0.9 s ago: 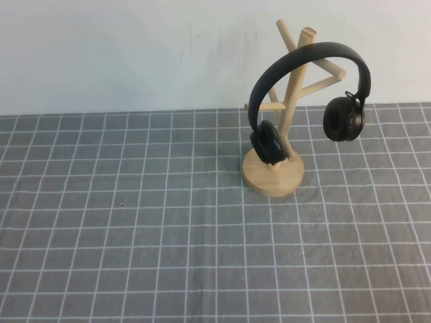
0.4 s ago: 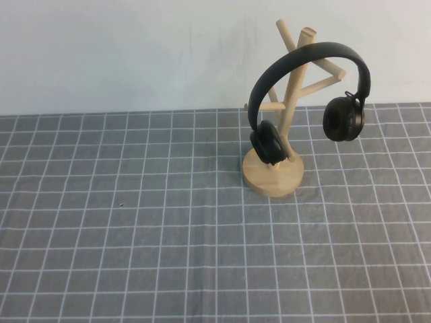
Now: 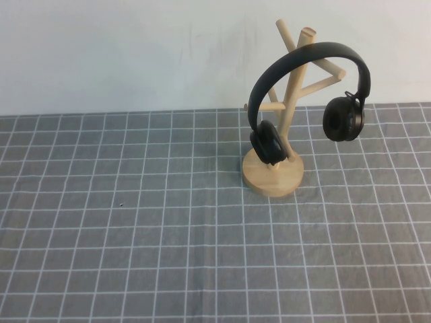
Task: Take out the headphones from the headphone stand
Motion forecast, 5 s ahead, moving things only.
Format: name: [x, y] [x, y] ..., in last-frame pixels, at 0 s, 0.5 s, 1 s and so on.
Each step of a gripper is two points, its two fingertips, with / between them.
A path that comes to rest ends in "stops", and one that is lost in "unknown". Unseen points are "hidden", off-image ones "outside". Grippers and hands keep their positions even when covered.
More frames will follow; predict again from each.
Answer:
black headphones: [309, 103] [309, 103] [309, 103] [309, 103] [309, 103] [309, 103] [309, 103] [309, 120] [339, 118] [363, 138] [369, 187]
robot's right gripper: outside outside outside outside outside outside [358, 61]/[395, 40] [341, 44]/[342, 44] [370, 20]/[371, 20] [405, 197]/[405, 197] [419, 248]/[420, 248]

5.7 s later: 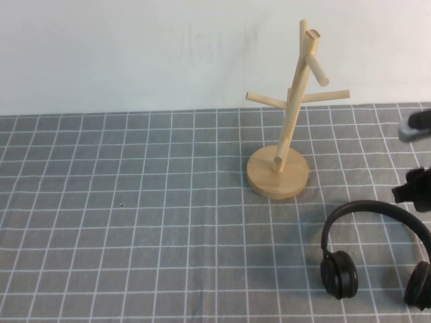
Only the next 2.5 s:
robot's right gripper: [395, 179]/[430, 171] [426, 177]/[426, 177] outside outside outside outside

